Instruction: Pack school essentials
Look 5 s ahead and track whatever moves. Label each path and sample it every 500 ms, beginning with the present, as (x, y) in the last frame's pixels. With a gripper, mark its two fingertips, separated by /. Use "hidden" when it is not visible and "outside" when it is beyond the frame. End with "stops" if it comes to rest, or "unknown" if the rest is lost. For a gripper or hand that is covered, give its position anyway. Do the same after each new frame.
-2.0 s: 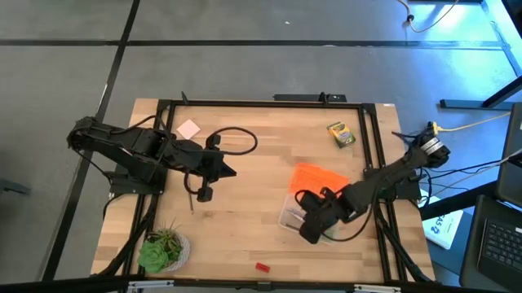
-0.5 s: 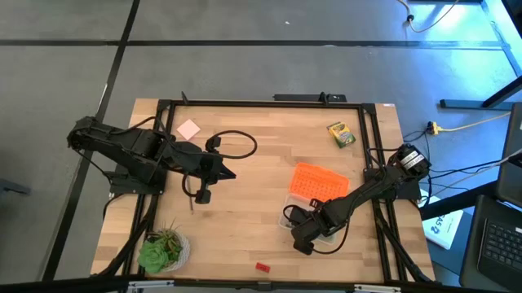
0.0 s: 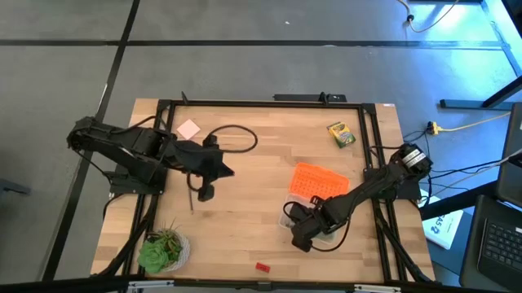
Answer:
robot's left gripper: (233, 173)/(233, 173) (202, 164)/(203, 164) (199, 166)/(200, 166) (193, 178)/(194, 178) (194, 178)/(195, 178) (195, 176)/(196, 176) (195, 176)/(196, 176) (195, 176)/(196, 176) (191, 174)/(198, 175) (181, 171)/(198, 172) (184, 173)/(200, 174)
robot's right gripper: (299, 227)/(301, 222) (294, 205)/(297, 201) (295, 180)/(297, 175) (282, 177)/(282, 172) (265, 168)/(264, 163) stops

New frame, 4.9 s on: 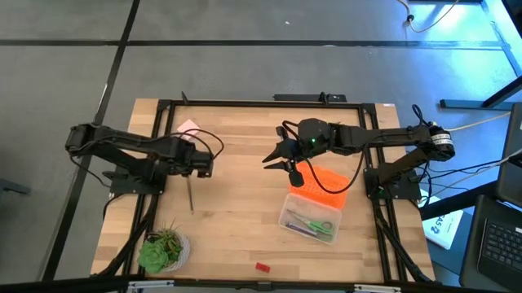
pencil with pink eraser cap: (190, 191) (190, 191) (190, 191) (190, 191) (190, 191) (190, 191) (187, 191) (195, 188) (206, 185) (221, 181) (243, 175)
robot's left gripper: (183, 172)/(199, 174) (181, 172)/(197, 173) (182, 174)/(197, 173) (182, 174)/(197, 173) (182, 174)/(196, 174) (184, 175)/(191, 175) (187, 175)/(188, 175) (192, 174)/(192, 174) (214, 168)/(215, 168) (232, 165)/(232, 166) (253, 161)/(254, 162)
robot's right gripper: (264, 168)/(263, 162) (264, 168)/(263, 162) (264, 168)/(263, 162) (264, 168)/(263, 162) (264, 168)/(263, 162) (264, 168)/(263, 162) (264, 168)/(263, 162) (264, 168)/(263, 162) (263, 167)/(262, 162) (278, 178)/(276, 173) (288, 192)/(286, 187)

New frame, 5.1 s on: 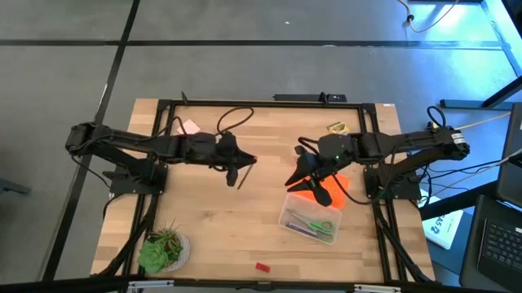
pencil with pink eraser cap: (247, 173) (253, 173) (255, 172) (255, 172) (255, 173) (255, 173) (255, 173) (256, 173) (261, 173) (282, 180) (304, 194)
robot's left gripper: (256, 160)/(256, 160) (260, 160)/(260, 161) (261, 159)/(261, 160) (261, 160)/(261, 161) (261, 160)/(261, 161) (261, 160)/(261, 161) (261, 160)/(261, 161) (260, 159)/(260, 163) (258, 159)/(259, 167) (241, 158)/(241, 166) (241, 159)/(240, 167)
robot's right gripper: (288, 192)/(286, 187) (281, 183)/(280, 177) (270, 183)/(270, 173) (255, 180)/(255, 170) (251, 181)/(251, 171) (249, 180)/(249, 176) (249, 179)/(249, 177) (249, 179)/(249, 177) (250, 179)/(250, 178) (275, 183)/(275, 182) (306, 204)/(306, 202)

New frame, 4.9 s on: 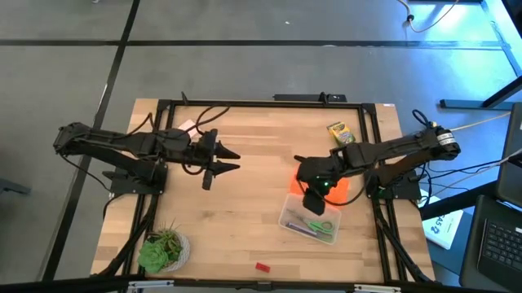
pencil with pink eraser cap: (302, 192) (312, 203) (312, 208) (311, 210) (311, 210) (310, 213) (310, 213) (310, 213) (310, 213) (299, 211) (281, 203)
clear pencil box with orange lid: (315, 203) (315, 203) (315, 203) (315, 203) (315, 203) (315, 203) (315, 203) (315, 203) (315, 203) (303, 199) (284, 192)
green-handled scissors: (313, 224) (313, 224) (313, 224) (313, 224) (313, 224) (313, 224) (313, 224) (313, 224) (313, 224) (303, 221) (286, 214)
purple marker: (301, 230) (301, 230) (301, 230) (301, 230) (301, 230) (301, 230) (301, 230) (301, 230) (301, 230) (291, 226) (276, 220)
robot's right gripper: (304, 203)/(304, 202) (316, 211)/(317, 209) (316, 213)/(317, 211) (317, 214)/(318, 212) (317, 214)/(318, 211) (317, 217)/(319, 212) (328, 210)/(332, 205) (350, 222)/(356, 218) (344, 222)/(350, 219) (332, 218)/(337, 216) (312, 205)/(317, 203)

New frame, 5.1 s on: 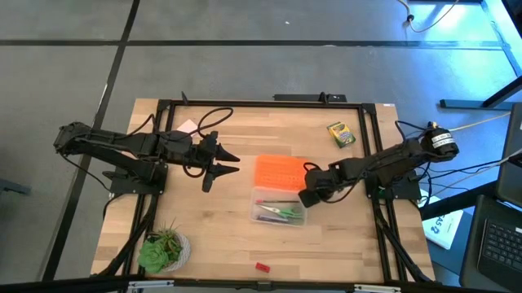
robot's left gripper: (240, 161)/(239, 169) (233, 153)/(233, 162) (227, 158)/(227, 167) (223, 177)/(221, 186) (220, 183)/(216, 192) (217, 185)/(214, 195) stops
robot's right gripper: (309, 202)/(314, 200) (299, 195)/(302, 190) (295, 231)/(291, 223) (273, 262)/(271, 254) (272, 264)/(272, 256) (267, 269)/(267, 255) (264, 273)/(263, 262) (262, 271)/(261, 259) (262, 272)/(261, 261) (265, 268)/(265, 260) (265, 265)/(265, 260)

